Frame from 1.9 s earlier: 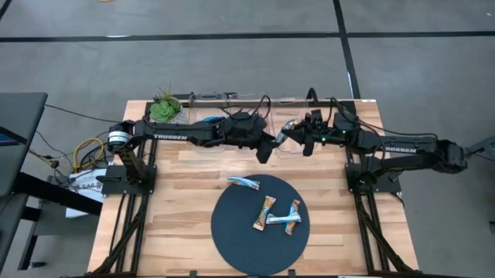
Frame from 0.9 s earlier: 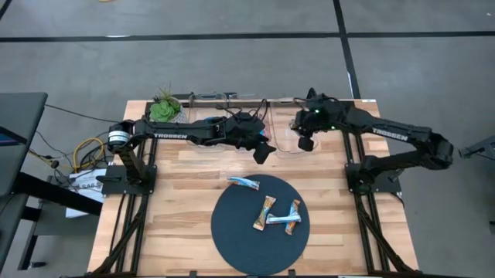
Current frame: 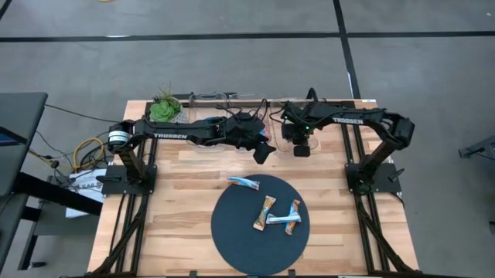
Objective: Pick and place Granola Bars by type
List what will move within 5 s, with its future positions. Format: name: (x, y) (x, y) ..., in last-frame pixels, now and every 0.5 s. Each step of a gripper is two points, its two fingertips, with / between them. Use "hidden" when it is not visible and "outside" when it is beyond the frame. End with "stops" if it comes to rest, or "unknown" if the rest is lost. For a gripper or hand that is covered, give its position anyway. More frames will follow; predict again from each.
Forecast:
robot's left gripper: (269, 139)/(276, 148) (269, 139)/(276, 148) (269, 138)/(275, 148) (266, 141)/(272, 151) (266, 148)/(271, 160) (263, 160)/(265, 174) (232, 167)/(235, 181) (209, 170)/(211, 182) (193, 168)/(196, 180) (191, 168)/(196, 177) (194, 169)/(192, 183)
robot's right gripper: (293, 143)/(293, 141) (292, 147)/(291, 144) (292, 149)/(291, 144) (289, 140)/(290, 134) (294, 157)/(293, 150) (300, 188)/(298, 181) (286, 195)/(285, 188) (267, 194)/(267, 188) (258, 186)/(259, 180) stops

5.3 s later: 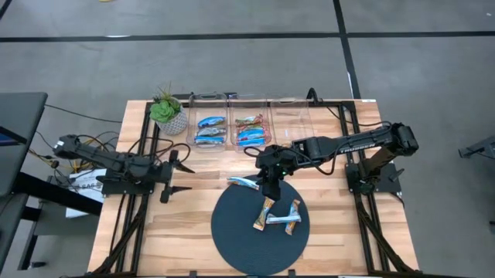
robot's left gripper: (195, 173)/(193, 188) (194, 173)/(191, 188) (193, 176)/(188, 191) (194, 182)/(188, 197) stops
robot's right gripper: (257, 184)/(257, 177) (257, 184)/(258, 178) (257, 184)/(257, 178) (256, 184)/(257, 178) (256, 184)/(257, 178) (256, 184)/(257, 178) (250, 183)/(251, 177) (251, 182)/(251, 175) (251, 176)/(251, 168) (240, 181)/(240, 167) (241, 182)/(241, 168)

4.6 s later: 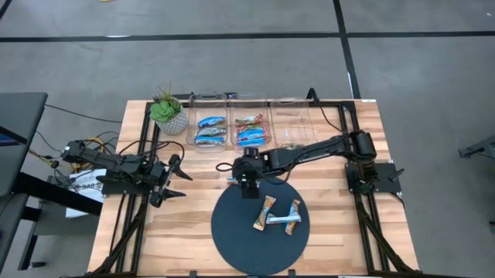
robot's right gripper: (240, 181)/(240, 168) (242, 183)/(242, 170) (240, 186)/(241, 173) (242, 187)/(242, 174) (243, 189)/(243, 179) (243, 185)/(243, 181) (238, 180)/(238, 177) (239, 184)/(239, 179) (238, 186)/(237, 177) (240, 185)/(239, 177) (241, 185)/(240, 180)

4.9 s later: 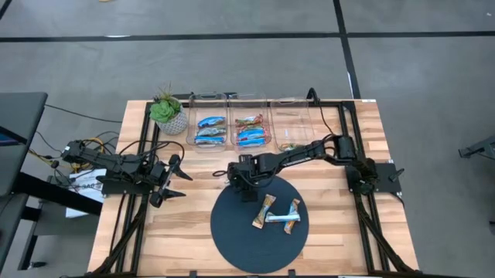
blue granola bar: (241, 181) (240, 177) (240, 173) (240, 169) (247, 153) (256, 146) (273, 117) (289, 104) (295, 114) (296, 126) (295, 133)
robot's right gripper: (241, 184)/(240, 179) (240, 184)/(240, 180) (240, 178)/(239, 178) (239, 170)/(239, 170) (247, 157)/(248, 156) (257, 150)/(257, 149) (273, 121)/(273, 121) (289, 106)/(289, 106) (297, 116)/(297, 116) (293, 131)/(293, 131) (291, 140)/(291, 139)

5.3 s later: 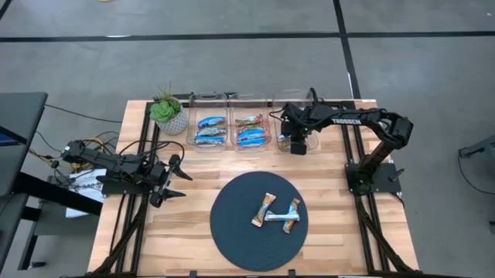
brown and silver granola bar: (293, 144) (294, 144) (294, 145) (295, 149) (296, 153) (296, 154) (296, 154) (296, 154) hidden (296, 154) (296, 154)
blue granola bar: (294, 137) (294, 139) (294, 140) (295, 143) (296, 148) stops
clear plastic container: (295, 122) (295, 122) (296, 123) (298, 126) (300, 131) stops
robot's right gripper: (291, 139)/(291, 137) (292, 139)/(292, 136) (292, 140)/(292, 137) (293, 145)/(293, 142) (294, 148)/(294, 145) (294, 145)/(294, 142) (290, 137)/(291, 134) (287, 158)/(286, 155) (284, 195)/(278, 184) (276, 204)/(267, 195) (268, 210)/(260, 204)

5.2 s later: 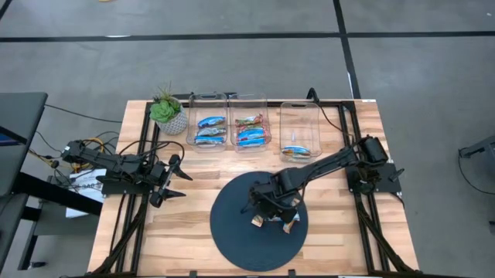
orange granola bar: (264, 209) (264, 209) (263, 209) (261, 205) (258, 198) (261, 176) (266, 146) (271, 120) (290, 119) (301, 125) (301, 130)
robot's right gripper: (269, 213)/(261, 207) (270, 212)/(262, 206) (267, 209)/(262, 204) (264, 206)/(262, 204) (262, 201)/(261, 200) (260, 181)/(259, 180) (264, 145)/(264, 144) (272, 129)/(272, 127) (293, 124)/(293, 123) (306, 129)/(306, 127) (303, 135)/(303, 133)

